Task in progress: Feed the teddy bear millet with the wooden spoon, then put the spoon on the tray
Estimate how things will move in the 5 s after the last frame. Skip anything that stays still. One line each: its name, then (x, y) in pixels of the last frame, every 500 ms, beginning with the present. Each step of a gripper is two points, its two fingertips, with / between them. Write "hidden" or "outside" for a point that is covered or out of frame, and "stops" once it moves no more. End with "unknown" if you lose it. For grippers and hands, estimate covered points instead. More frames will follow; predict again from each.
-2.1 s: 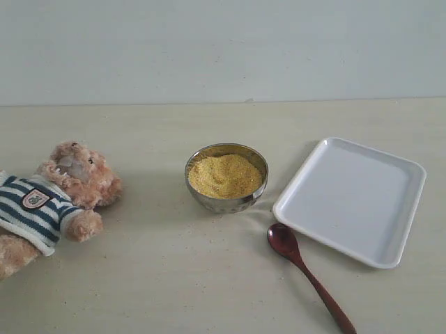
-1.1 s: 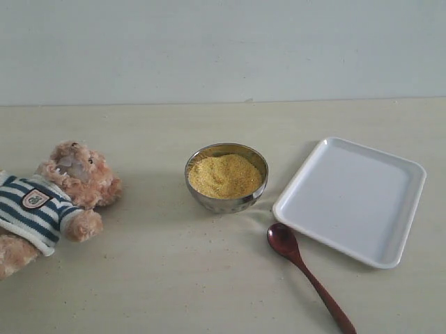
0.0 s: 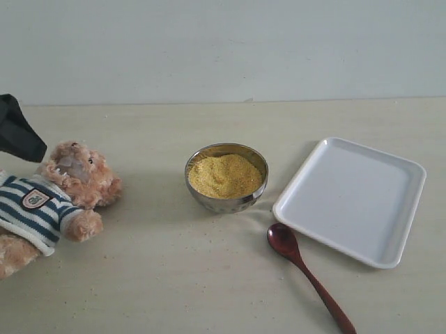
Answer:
teddy bear in striped sweater: (43, 206) (43, 206) (43, 206) (47, 207) (56, 208) (65, 201) (68, 192) (75, 205) (81, 216) stops
robot's left gripper: outside/(49, 155) outside outside outside/(20, 193) (43, 225)/(65, 189) (65, 215)/(72, 200) (55, 167)/(60, 151) (63, 181)/(66, 165) (91, 200)/(96, 189) stops
robot's right gripper: outside outside outside outside outside outside outside outside outside (393, 166)/(394, 166) (343, 249)/(344, 248)

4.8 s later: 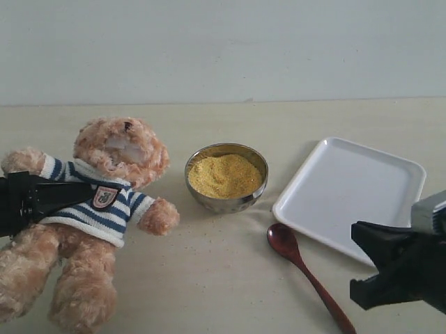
dark wooden spoon: (309, 274) (309, 274) (309, 274) (309, 274) (309, 274) (307, 264) (303, 250) (277, 208) (263, 118) (258, 131) (254, 154)
robot's right gripper: (356, 230)/(357, 230) (350, 241)/(352, 241) (324, 268)/(343, 260) (287, 280)/(325, 263) (306, 308)/(343, 291) (312, 310)/(332, 302) (315, 301)/(325, 297) (308, 268)/(319, 263) (285, 122)/(292, 111) (300, 154)/(302, 143) (269, 167)/(271, 156)

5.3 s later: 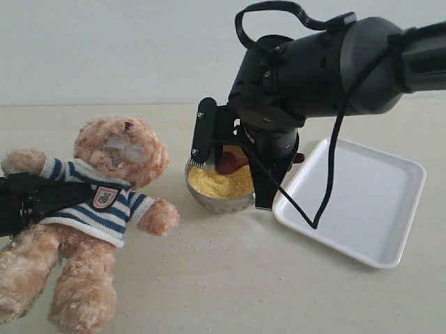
teddy bear in striped sweater: (81, 219) (81, 219) (81, 220) (88, 215) (92, 203) (94, 197) (95, 197) stops
dark wooden spoon: (254, 160) (248, 169) (252, 154) (242, 142) (195, 106) (155, 108) (157, 128) (168, 139) (198, 100) (228, 93) (248, 131)
robot's left gripper: (92, 201)/(97, 190) (92, 201)/(97, 190) (91, 200)/(97, 191) (105, 201)/(110, 191) (106, 192)/(109, 175) (109, 193)/(111, 173) (115, 194)/(118, 175) stops
robot's right gripper: (271, 166)/(272, 156) (262, 175)/(264, 165) (268, 162)/(272, 151) (269, 152)/(275, 142) (232, 133)/(239, 125) (172, 113)/(179, 104) (187, 133)/(193, 124) (191, 132)/(193, 120) (188, 126)/(192, 113) (300, 129)/(306, 119) (277, 166)/(283, 157)

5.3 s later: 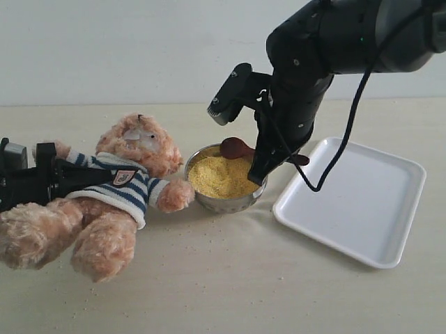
teddy bear in striped sweater: (96, 200) (96, 201) (96, 201) (96, 201) (96, 200) (95, 192) (95, 188) stops
dark wooden spoon: (260, 153) (232, 163) (236, 168) (235, 169) (241, 153) (219, 116) (165, 93) (164, 122) (165, 114) (169, 116) (187, 126)
robot's left gripper: (115, 193)/(118, 175) (115, 193)/(118, 175) (115, 193)/(118, 175) (115, 193)/(118, 175) (115, 193)/(118, 175) (115, 182)/(118, 166) stops
robot's right gripper: (274, 162)/(279, 153) (248, 170)/(252, 161) (251, 176)/(255, 167) (250, 177)/(255, 167) (258, 165)/(263, 156) (231, 124)/(237, 115) (184, 111)/(191, 101) (188, 133)/(193, 123) (194, 127)/(196, 116) (191, 125)/(192, 113) (240, 110)/(246, 100)

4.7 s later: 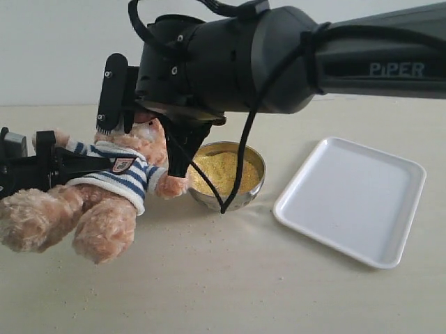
dark wooden spoon: (171, 116) (197, 132) (224, 148) (245, 162) (246, 164) (247, 165) (246, 160) (236, 148) (186, 120) (151, 130) (162, 124)
robot's right gripper: (192, 123)/(195, 111) (282, 137)/(288, 128) (274, 172)/(279, 164) (256, 172)/(262, 164) (276, 165)/(280, 155) (261, 175)/(265, 165) (269, 174)/(273, 164) (260, 155)/(265, 145) (199, 130)/(207, 122) (175, 147)/(182, 138) (183, 142)/(187, 132)

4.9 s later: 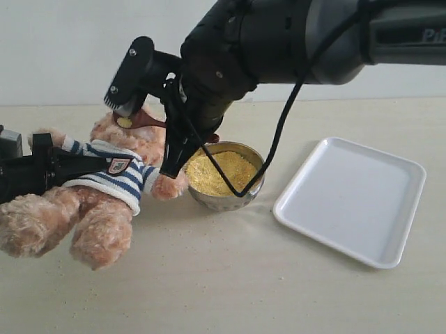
dark wooden spoon: (160, 125) (167, 124) (169, 126) (228, 81) (302, 23) (375, 45) (384, 77) (374, 94) (370, 98) (368, 109) (367, 120)
robot's left gripper: (111, 180)/(114, 163) (111, 180)/(114, 163) (111, 180)/(114, 163) (111, 180)/(114, 164) (110, 178)/(114, 165) (100, 177)/(104, 162) stops
robot's right gripper: (183, 137)/(188, 127) (183, 125)/(184, 113) (195, 126)/(198, 115) (219, 89)/(227, 79) (321, 41)/(333, 33) (410, 81)/(424, 76) (394, 100)/(407, 97) (383, 119)/(395, 116) (377, 124)/(389, 122) (375, 131)/(387, 129) (371, 147)/(383, 145)

